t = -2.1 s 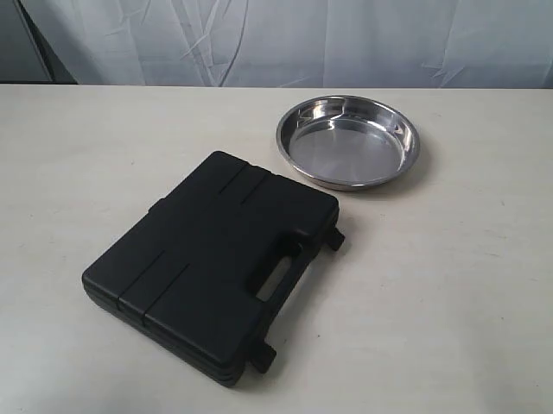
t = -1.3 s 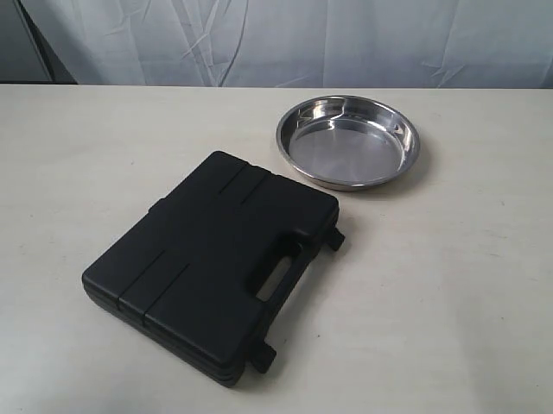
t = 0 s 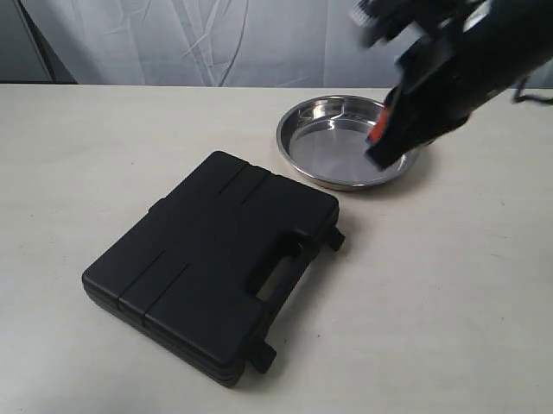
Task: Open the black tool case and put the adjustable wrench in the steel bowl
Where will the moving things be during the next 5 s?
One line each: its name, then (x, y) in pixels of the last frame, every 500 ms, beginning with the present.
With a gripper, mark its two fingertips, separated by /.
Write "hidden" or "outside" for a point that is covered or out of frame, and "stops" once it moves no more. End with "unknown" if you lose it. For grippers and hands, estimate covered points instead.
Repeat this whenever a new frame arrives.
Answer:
black tool case: (213, 263) (213, 263) (213, 263) (213, 263) (215, 263) (223, 262) (238, 261) (240, 260) (244, 257) (244, 250) (239, 240)
robot's right gripper: (356, 138)/(356, 138) (279, 273)/(284, 235) (277, 278)/(273, 237) (283, 291)/(274, 253) (283, 291)/(273, 255) (292, 300)/(282, 268) (297, 305)/(287, 276) (297, 306)/(288, 278) (291, 298)/(284, 270) (281, 270)/(276, 241) (269, 209)/(265, 183)

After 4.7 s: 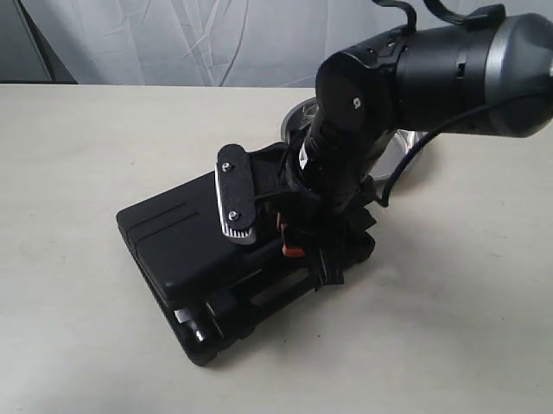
black tool case: (244, 247) (236, 235) (222, 216) (211, 204) (202, 204) (192, 206) (184, 208) (184, 212) (184, 213) (183, 202) (183, 197)
adjustable wrench with black handle: hidden (257, 234) (250, 231) (238, 225) (230, 228) (222, 237) (216, 244) stops
robot's right gripper: (275, 248)/(271, 221) (251, 164)/(248, 143) (207, 101)/(206, 82) (191, 93)/(189, 79) (178, 114)/(175, 101) (144, 73)/(143, 69) (124, 48)/(126, 18) (133, 34)/(136, 21) (167, 41)/(176, 20) (169, 4)/outside outside

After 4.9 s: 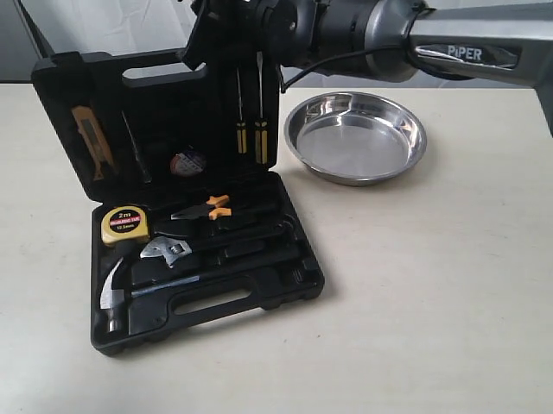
black tool case: (183, 198) (183, 194) (183, 192) (183, 189) (187, 198) (194, 213) (200, 226) stops
robot's right gripper: outside outside outside outside outside (174, 84)/(174, 84) (83, 277)/(83, 277) (238, 228)/(238, 228) (134, 191)/(134, 191) (207, 204)/(207, 204) (191, 217)/(200, 204)

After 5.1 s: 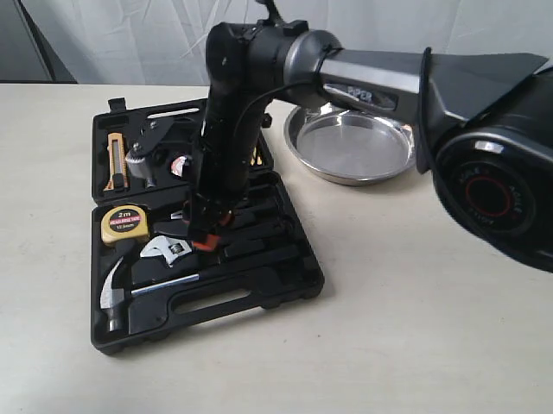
black tool case: (200, 226) (199, 224) (196, 222) (196, 222) (196, 222) (200, 222) (203, 221) (207, 218) stops
adjustable wrench with black handle: (215, 240) (214, 238) (213, 235) (213, 235) (213, 235) (215, 236) (218, 238) (220, 238) (219, 230) (218, 223) (281, 177)
robot's right gripper: (182, 243)/(193, 214) (194, 262)/(199, 232) (191, 256)/(196, 226) (178, 231)/(181, 199) (184, 252)/(185, 231) (194, 256)/(194, 229) (199, 261)/(198, 244) (196, 258)/(198, 242) (196, 255)/(197, 238) (185, 235)/(187, 218) (253, 147)/(260, 133)

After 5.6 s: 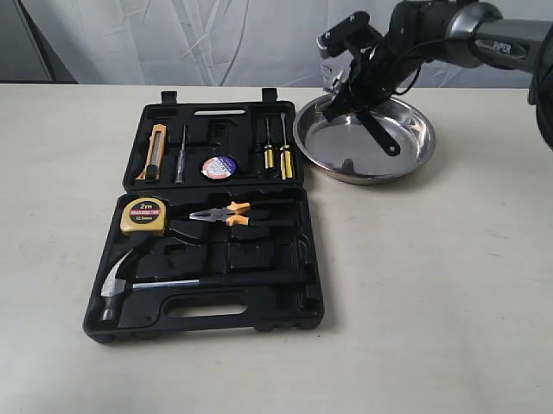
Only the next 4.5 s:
adjustable wrench with black handle: (362, 118) (365, 134) (367, 150) (368, 156) stops
round steel bowl: (364, 138) (367, 141) (371, 144) stops
robot's right gripper: (328, 103)/(340, 95) (335, 139)/(347, 133) (331, 126)/(356, 116) (337, 96)/(337, 96) (424, 86)/(424, 86) (533, 183)/(533, 183) outside outside outside outside

